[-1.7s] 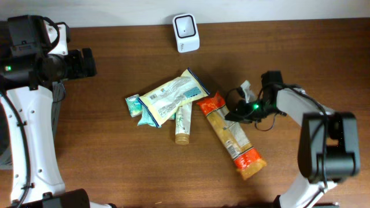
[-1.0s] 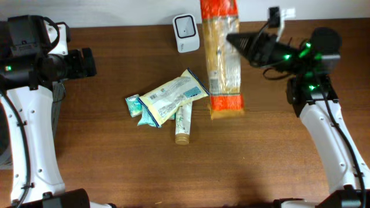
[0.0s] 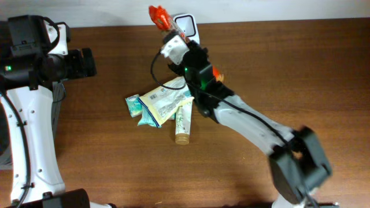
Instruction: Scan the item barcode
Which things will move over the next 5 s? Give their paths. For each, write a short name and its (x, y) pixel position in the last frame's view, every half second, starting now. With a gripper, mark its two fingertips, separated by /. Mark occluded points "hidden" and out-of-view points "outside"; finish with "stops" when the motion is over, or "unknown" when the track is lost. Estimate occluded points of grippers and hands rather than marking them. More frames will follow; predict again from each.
orange spaghetti pack: (186, 45) (185, 21) (182, 16) (229, 46) (260, 78) (258, 88) (263, 93) (272, 103) stops
robot's right gripper: (178, 38)/(178, 38) (172, 8)/(172, 7) (167, 6)/(167, 6) (199, 7)/(199, 7) (273, 74)/(273, 74) (253, 66)/(267, 69) (255, 83)/(271, 87) (254, 72)/(274, 76) (196, 69)/(221, 76) (181, 91)/(206, 98) (177, 96)/(201, 103)

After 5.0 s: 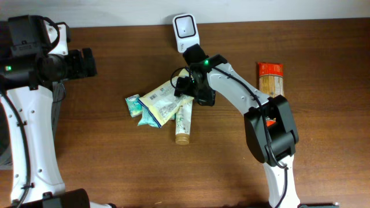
pale yellow snack bag: (172, 97) (169, 94) (168, 92) (165, 90) (169, 94) (190, 67) (195, 55) (199, 27) (194, 6) (184, 7) (199, 25)
small teal tissue pack: (168, 109) (168, 109) (168, 109) (168, 109) (167, 116) stops
robot's right gripper: (177, 96)/(201, 103) (180, 87)/(189, 89) (173, 85)/(188, 86) (166, 88)/(181, 88) (170, 92)/(170, 92) (204, 62)/(204, 62) (201, 54)/(201, 54) (209, 9)/(209, 9) outside (181, 6)/(181, 6) outside

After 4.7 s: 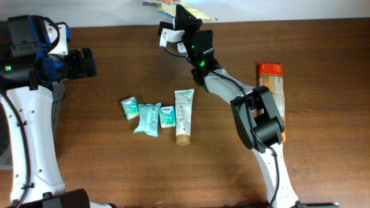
pale yellow snack bag: (180, 8) (215, 39) (249, 70) (256, 91) (249, 96) stops
white tube with gold cap: (183, 117) (183, 117) (183, 117) (183, 117) (183, 117) (183, 117) (183, 117) (183, 118) (183, 118) (187, 118) (200, 112)
robot's right gripper: (178, 8)/(178, 7) (205, 6)/(206, 6) (274, 66)/(274, 66) (274, 85)/(277, 87) (268, 64)/(283, 69) (213, 81)/(216, 81) (228, 94)/(230, 94) (236, 85)/(242, 85) (180, 106)/(203, 105) (181, 114)/(185, 114) (203, 98)/(205, 97)

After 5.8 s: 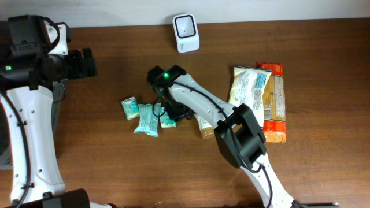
white tube with gold cap: (201, 112) (201, 112) (196, 113) (193, 114) (194, 113) (212, 99) (215, 96) (213, 99) (205, 110) (205, 114) (205, 114)
robot's right gripper: (181, 119)/(191, 114) (190, 90)/(212, 85) (198, 109)/(207, 109) (187, 106)/(200, 103) (191, 135)/(201, 131) (201, 107)/(210, 102) (215, 60)/(221, 59) (207, 77)/(213, 76) (178, 108)/(184, 105) (188, 92)/(193, 90) (213, 124)/(219, 123)

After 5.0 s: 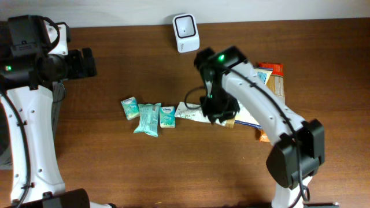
orange spaghetti pack: (272, 103) (272, 103) (272, 103) (272, 103) (280, 104) (290, 105) stops
pale yellow snack bag: (249, 95) (249, 95) (247, 77) (247, 77) (256, 80) (268, 84) (265, 84) stops
white tube with gold cap: (205, 114) (205, 114) (199, 94) (199, 92) (198, 92) (198, 92) (198, 93) (198, 96) (210, 110) stops
small teal tissue pack: (167, 117) (167, 117) (167, 117) (167, 117) (167, 117) (167, 117) (167, 117) (167, 117) (168, 128) stops
robot's right gripper: (213, 124)/(219, 123) (219, 132)/(222, 132) (212, 100)/(212, 100) (225, 60)/(225, 60) (226, 82)/(226, 82) (250, 97)/(250, 97) (199, 73)/(200, 73) (175, 89)/(181, 88) (195, 119)/(199, 118) (216, 99)/(231, 100) (208, 117)/(218, 117)

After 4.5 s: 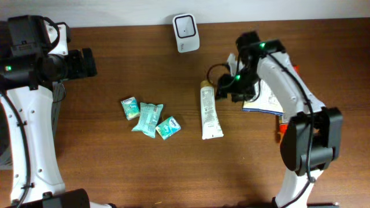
white tube with gold cap: (210, 110) (210, 110) (208, 112) (195, 61) (195, 55) (195, 38) (195, 25) (197, 33) (230, 38) (269, 88) (273, 102)
robot's right gripper: (216, 99)/(231, 100) (208, 117)/(218, 117) (207, 117)/(207, 117) (194, 69)/(194, 69) (195, 60)/(195, 60) (200, 18)/(201, 18) (200, 30)/(201, 30) (200, 38)/(200, 38) (229, 44)/(229, 44) (266, 96)/(266, 96) (261, 106)/(280, 108)

